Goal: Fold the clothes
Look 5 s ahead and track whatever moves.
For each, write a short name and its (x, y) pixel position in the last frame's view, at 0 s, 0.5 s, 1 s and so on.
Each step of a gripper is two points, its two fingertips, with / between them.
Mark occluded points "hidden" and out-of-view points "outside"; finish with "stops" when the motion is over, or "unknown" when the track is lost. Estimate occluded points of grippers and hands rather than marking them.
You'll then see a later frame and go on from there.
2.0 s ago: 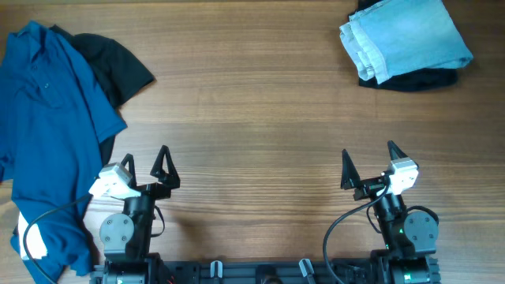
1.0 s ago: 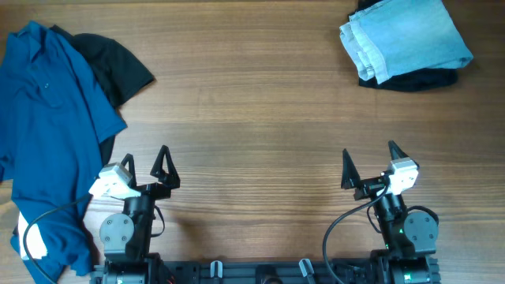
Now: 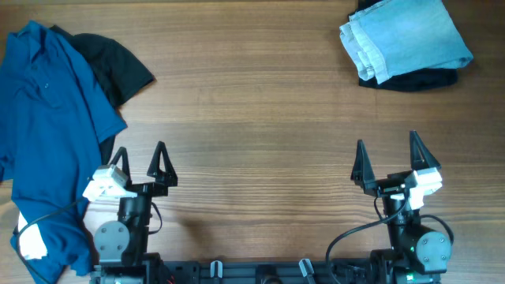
blue polo shirt: (52, 144) (52, 144) (52, 144) (52, 144) (52, 144) (52, 144) (52, 143) (56, 137) (90, 126) (126, 135) (133, 136)
robot's left gripper: (124, 147)/(160, 142) (98, 126)/(142, 115) (100, 70)/(144, 54) (64, 90)/(93, 70) (79, 91)/(95, 79) (93, 92)/(103, 85) (99, 91)/(99, 91) (63, 41)/(63, 41) outside outside (111, 27)/(126, 16)
robot's right gripper: (362, 144)/(411, 136) (349, 92)/(400, 73) (324, 65)/(362, 52) (321, 72)/(355, 63) (322, 71)/(353, 63) (323, 71)/(353, 64) (322, 70)/(353, 62) (323, 63)/(353, 56) (326, 60)/(355, 57) (319, 70)/(344, 63) (308, 77)/(333, 66)

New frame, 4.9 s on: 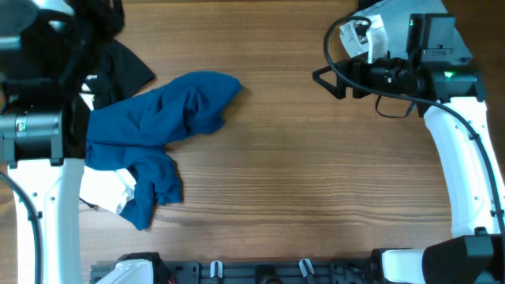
blue polo shirt: (133, 136) (133, 136) (133, 136) (133, 136) (135, 136) (147, 138) (150, 139) (150, 139) (165, 134) (239, 112) (270, 101)
robot's left gripper: outside (105, 61)/(130, 45) (88, 67)/(113, 48) (97, 75)/(119, 58) (98, 75)/(120, 59) (99, 73)/(118, 59) (96, 69)/(118, 54) (95, 69)/(118, 54) (95, 69)/(118, 53) (87, 52)/(102, 43) (99, 40)/(120, 31)
robot's right gripper: (313, 75)/(339, 65) (252, 83)/(277, 72) (233, 91)/(255, 79) (224, 82)/(239, 70) (233, 86)/(233, 86) (304, 53)/(304, 53) (262, 81)/(291, 65) (247, 113)/(273, 101) (266, 103)/(266, 103) (297, 11)/(297, 11) (330, 6)/(330, 5)

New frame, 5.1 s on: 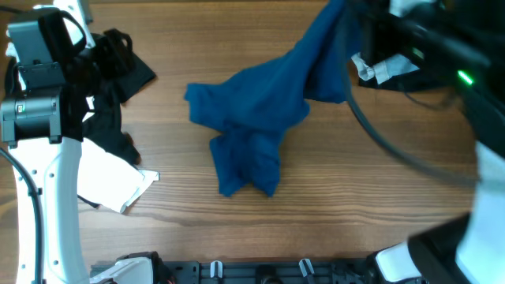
blue polo shirt: (274, 99) (372, 124) (316, 109) (303, 124) (284, 132) (275, 133) stops
robot's left gripper: (105, 48)/(129, 40) (110, 62)/(139, 59) (112, 61)/(141, 58) (82, 52)/(111, 42) (52, 54)/(81, 39) (49, 64)/(79, 47) (65, 70)/(95, 53) (65, 70)/(95, 53) (61, 69)/(92, 52) stops
robot's right gripper: (352, 2)/(352, 2) outside outside (239, 22)/(239, 22) (150, 146)/(151, 144) (215, 85)/(243, 71) (257, 91)/(276, 81) (246, 99)/(257, 92) (244, 92)/(245, 92) (263, 95)/(284, 90) (268, 87)/(287, 87)

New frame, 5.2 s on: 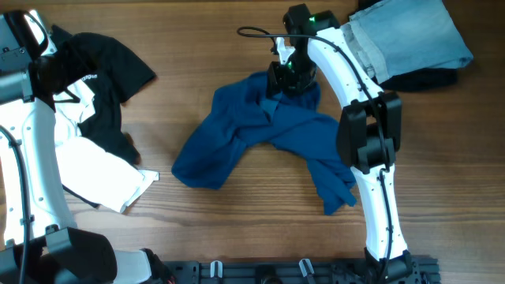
blue polo shirt: (275, 133) (262, 133) (237, 134) (230, 135) (229, 136) (229, 136) (229, 136) (232, 131) (228, 118) (209, 108) (210, 110)
robot's left gripper: (60, 70)/(91, 52) (59, 69)/(91, 52) (59, 69)/(91, 51) (67, 71)/(98, 55) (163, 115)/(194, 113) (206, 173)/(231, 174) (198, 183)/(218, 182) (198, 160)/(198, 160) (140, 95)/(140, 94) (104, 38)/(105, 38) (109, 40)/(110, 40)
robot's right gripper: (266, 93)/(281, 94) (254, 79)/(254, 79) (152, 91)/(152, 91) (197, 83)/(233, 71) (297, 87)/(339, 86) (319, 77)/(359, 81) (319, 76)/(359, 80) (322, 94)/(354, 98) (304, 124)/(336, 128) (290, 113)/(323, 115) (272, 113)/(294, 116)

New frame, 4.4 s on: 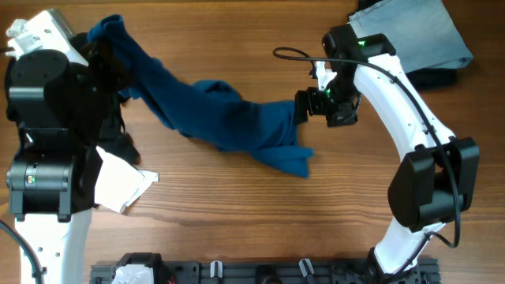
blue polo shirt: (209, 108) (210, 110) (210, 109) (207, 104) (231, 80) (252, 136) (252, 135) (252, 134) (240, 118) (233, 109) (230, 110)
robot's left gripper: (104, 39)/(104, 38) (109, 39)/(109, 38) (110, 42)/(111, 42) (110, 43)/(111, 43) (110, 42)/(110, 42) (147, 114)/(148, 113) (148, 102)/(148, 102) (147, 92)/(148, 92) (133, 4)/(133, 4) (153, 64)/(153, 63) (121, 71)/(121, 70)
robot's right gripper: (294, 120)/(327, 123) (278, 113)/(302, 117) (276, 109)/(294, 112) (291, 84)/(292, 84) (366, 58)/(366, 58) (332, 141)/(353, 151) (330, 113)/(359, 124) (337, 109)/(337, 109) (340, 97)/(361, 105) (307, 98)/(330, 100) (282, 132)/(300, 133)

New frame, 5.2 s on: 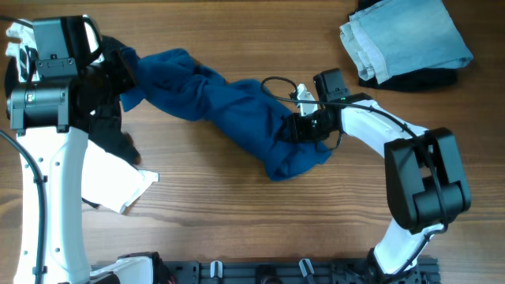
blue polo shirt: (230, 110) (236, 89) (232, 113) (235, 125) (237, 128) (237, 128) (238, 123) stops
robot's left gripper: (121, 71)/(121, 71) (113, 49)/(114, 49) (112, 55)/(112, 55) (113, 56)/(114, 56) (115, 57)/(115, 56) stops
robot's right gripper: (276, 133)/(288, 133) (331, 75)/(331, 75) (297, 170)/(299, 169) (285, 174)/(312, 178) (282, 145)/(307, 149) (288, 142)/(296, 143) (299, 139)/(299, 139) (308, 125)/(313, 126) (296, 118)/(312, 121) (297, 129)/(313, 131) (288, 135)/(297, 135)

